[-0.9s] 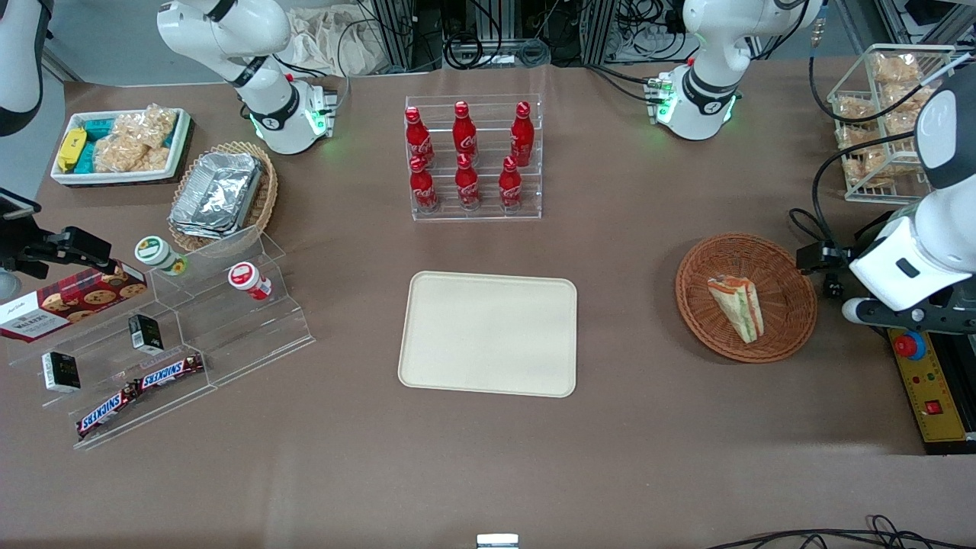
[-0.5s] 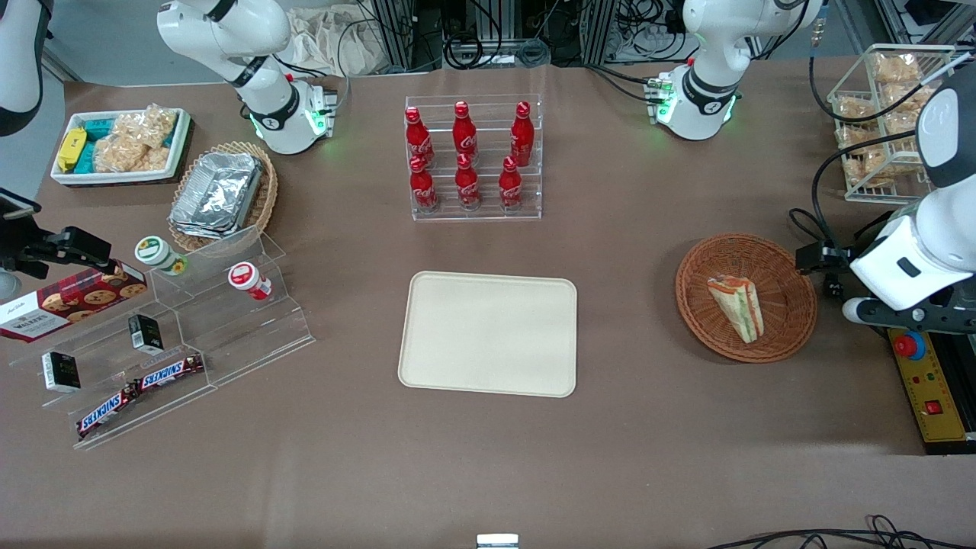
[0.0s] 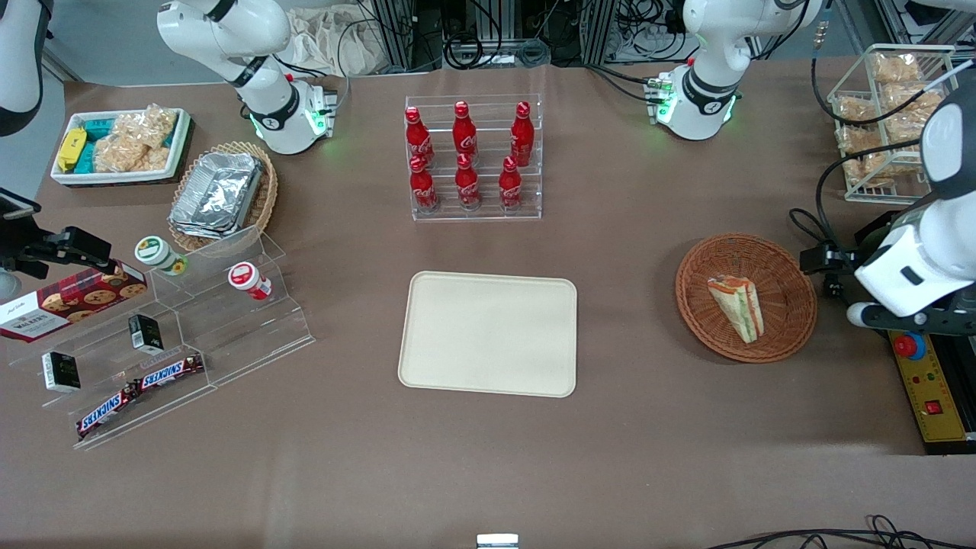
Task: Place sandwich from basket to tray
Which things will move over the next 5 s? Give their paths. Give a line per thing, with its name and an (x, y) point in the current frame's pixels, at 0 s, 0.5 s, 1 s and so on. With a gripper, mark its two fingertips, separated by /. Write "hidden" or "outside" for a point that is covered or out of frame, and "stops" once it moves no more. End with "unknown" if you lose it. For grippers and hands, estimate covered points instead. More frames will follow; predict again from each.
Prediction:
wrapped triangular sandwich: (738, 305) (738, 305) (738, 305) (738, 305) (738, 305) (738, 305) (738, 305) (738, 305) (743, 304) (771, 300) (684, 296)
gripper: (806, 271)/(868, 275) (772, 281)/(824, 280) (740, 301)/(784, 293) (734, 312)/(773, 299) (736, 314)/(775, 300) (743, 316)/(782, 301) (738, 323)/(774, 304) (731, 318)/(765, 299) (739, 311)/(755, 302) (770, 302)/(782, 296) (690, 298)/(699, 296)

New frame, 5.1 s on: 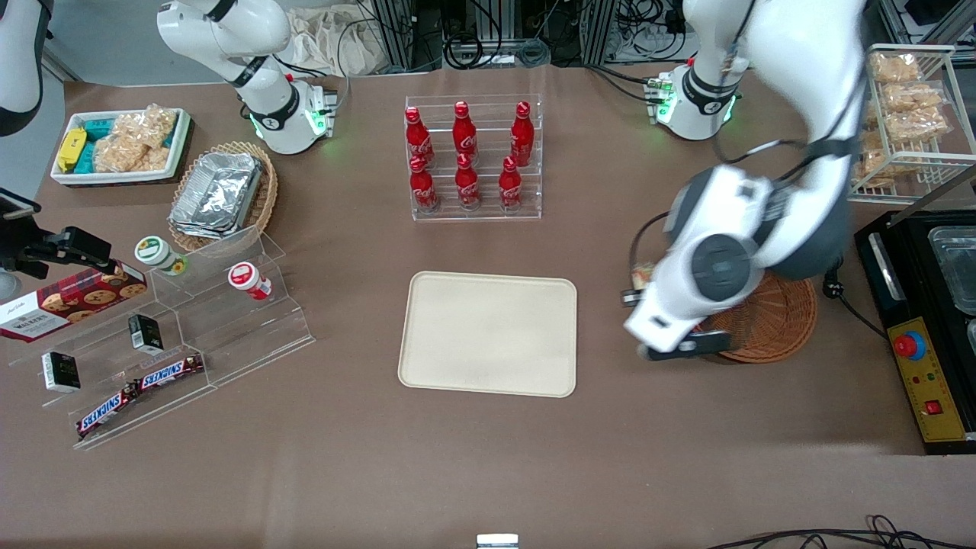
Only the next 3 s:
wrapped triangular sandwich: (659, 296) hidden hidden hidden hidden (552, 339) (552, 339)
gripper: (656, 304)/(665, 302) (580, 318)/(587, 318) (555, 336)/(562, 337) (546, 339)/(565, 340) (558, 325)/(601, 324) (637, 320)/(688, 316) (784, 282)/(845, 281)

